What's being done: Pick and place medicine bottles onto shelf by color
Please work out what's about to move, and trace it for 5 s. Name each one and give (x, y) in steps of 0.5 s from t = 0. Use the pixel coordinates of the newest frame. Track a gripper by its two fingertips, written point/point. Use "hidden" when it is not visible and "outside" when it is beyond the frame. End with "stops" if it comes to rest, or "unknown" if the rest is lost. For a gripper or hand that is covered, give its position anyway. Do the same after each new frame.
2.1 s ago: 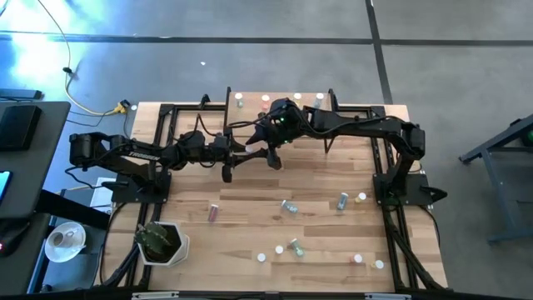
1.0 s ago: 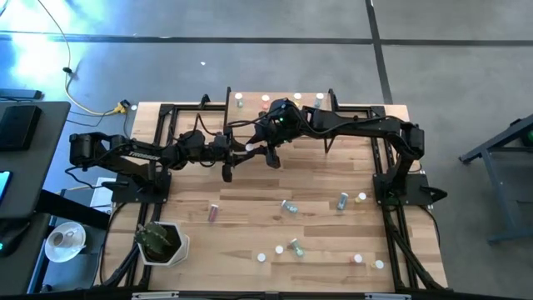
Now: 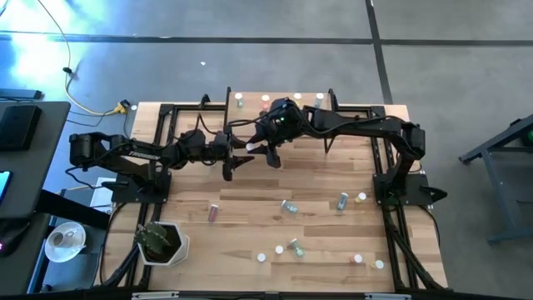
pink bottle with white cap: (251, 148) (257, 129) (267, 99) (267, 108) (267, 118) (266, 127) (273, 117) (276, 108) (266, 111) stops
robot's right gripper: (249, 152)/(248, 145) (255, 131)/(255, 123) (265, 100)/(266, 93) (261, 104)/(263, 98) (261, 122)/(262, 116) (264, 128)/(266, 122) (273, 126)/(275, 120) (271, 110)/(274, 104) (262, 111)/(264, 105) stops

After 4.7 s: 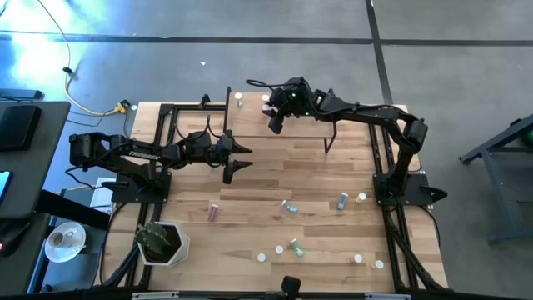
robot's left gripper: (252, 152)/(253, 163) (252, 152)/(253, 163) (252, 152)/(253, 163) (252, 152)/(253, 163) (252, 152)/(253, 163) (252, 153)/(253, 164) (255, 165)/(253, 175) (260, 178)/(257, 190) (255, 207)/(251, 220) (257, 231)/(253, 244) (259, 244)/(255, 257)
robot's right gripper: (262, 112)/(265, 106) (263, 112)/(265, 106) (262, 112)/(265, 106) (262, 113)/(265, 106) (261, 112)/(264, 104) (264, 108)/(267, 100) (267, 122)/(268, 112) (285, 130)/(286, 120) (282, 133)/(284, 124) (282, 133)/(284, 124) (281, 139)/(283, 131)

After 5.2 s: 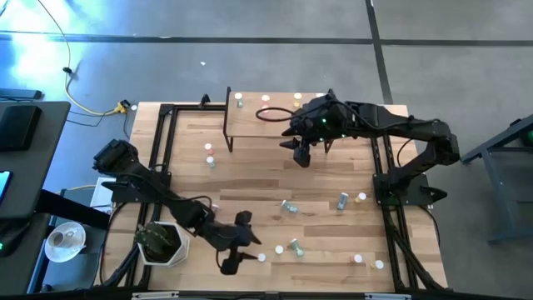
green bottle with white cap: (261, 257) (261, 257) (261, 257) (261, 257) (261, 257) (261, 257) (261, 257) (261, 256) (258, 245) (255, 231) (248, 196)
robot's left gripper: (261, 245)/(258, 259) (262, 248)/(259, 261) (264, 249)/(262, 263) (266, 251)/(263, 264) (267, 254)/(264, 267) (266, 253)/(263, 264) (265, 252)/(262, 263) (264, 253)/(262, 262) (264, 254)/(262, 262) (262, 242)/(259, 249) (253, 189)/(253, 197)

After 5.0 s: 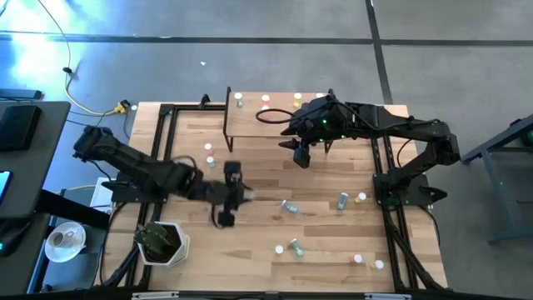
green bottle with white cap: (248, 196) (244, 149) (237, 111) stops
robot's left gripper: (253, 189)/(253, 197) (247, 134)/(248, 141) (239, 102)/(241, 109) (240, 104)/(242, 110) (238, 103)/(241, 109) (240, 105)/(243, 110) (239, 105)/(242, 110) (237, 105)/(242, 111) (237, 102)/(241, 109) (232, 96)/(237, 104) (233, 119)/(236, 127)
robot's right gripper: (280, 144)/(281, 135) (280, 138)/(282, 129) (280, 144)/(282, 134) (280, 144)/(282, 135) (280, 144)/(282, 135) (280, 144)/(282, 135) (280, 144)/(282, 135) (280, 144)/(282, 135) (280, 144)/(282, 135) (285, 148)/(287, 138) (288, 168)/(289, 159)

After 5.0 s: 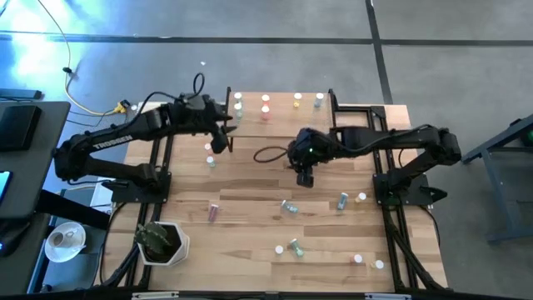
yellow bottle with white cap: (279, 249) (279, 249) (279, 249) (279, 249) (279, 249) (279, 249) (279, 249) (279, 249) (278, 242) (277, 232) (276, 223)
robot's left gripper: (233, 119)/(236, 127) (241, 143)/(243, 152) (245, 157)/(246, 166) stops
robot's right gripper: (288, 168)/(289, 159) (291, 199)/(290, 190) (292, 219)/(291, 211) (295, 228)/(295, 219) (289, 243)/(286, 231) (281, 251)/(278, 239) (279, 255)/(275, 243) (279, 257)/(275, 245) (279, 257)/(276, 248) (278, 254)/(276, 248) (273, 227)/(271, 220)

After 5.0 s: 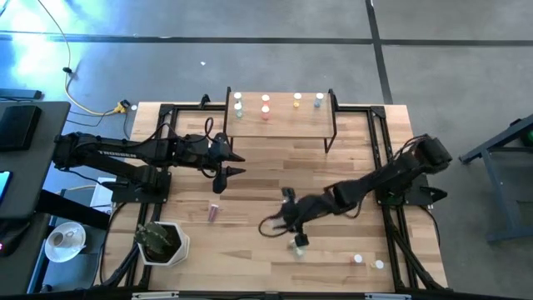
yellow bottle with white cap: (276, 223) (287, 179) (298, 135) (310, 91) (306, 98) (301, 105) (297, 112) stops
robot's right gripper: (273, 227)/(271, 220) (282, 153)/(283, 146) (296, 99)/(300, 93) (305, 90)/(309, 86) (292, 105)/(295, 101) (293, 111)/(297, 108) stops

